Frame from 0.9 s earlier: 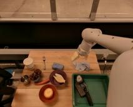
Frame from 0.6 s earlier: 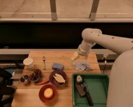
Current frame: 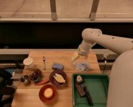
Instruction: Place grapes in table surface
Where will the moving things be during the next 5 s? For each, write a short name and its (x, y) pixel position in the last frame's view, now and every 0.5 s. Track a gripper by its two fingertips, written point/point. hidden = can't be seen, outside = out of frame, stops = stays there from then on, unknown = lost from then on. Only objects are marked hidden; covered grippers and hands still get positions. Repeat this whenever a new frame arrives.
robot's right gripper: (72, 61)/(84, 59) (72, 61)/(84, 59) (72, 61)/(84, 59) (69, 60)/(81, 57) (55, 60)/(67, 55) (44, 63)/(55, 56) (43, 64)/(54, 56) (32, 70)/(43, 61) (30, 75)/(40, 66) (30, 79)/(40, 69) (29, 81)/(40, 71)

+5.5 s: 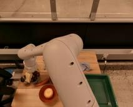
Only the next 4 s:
bunch of dark grapes: (35, 76) (34, 76) (35, 73) (40, 63) (45, 55) (50, 52) (51, 52) (56, 52) (62, 53)
blue cup: (34, 79) (34, 79) (35, 77) (34, 76) stops
robot's right gripper: (31, 81)/(37, 75) (34, 76)/(34, 76) (34, 70)/(35, 70) (38, 60)/(39, 59) (44, 52)/(45, 52) (51, 49)/(51, 48) (50, 49)/(51, 49) (57, 48)/(58, 48) (63, 50)/(64, 49)

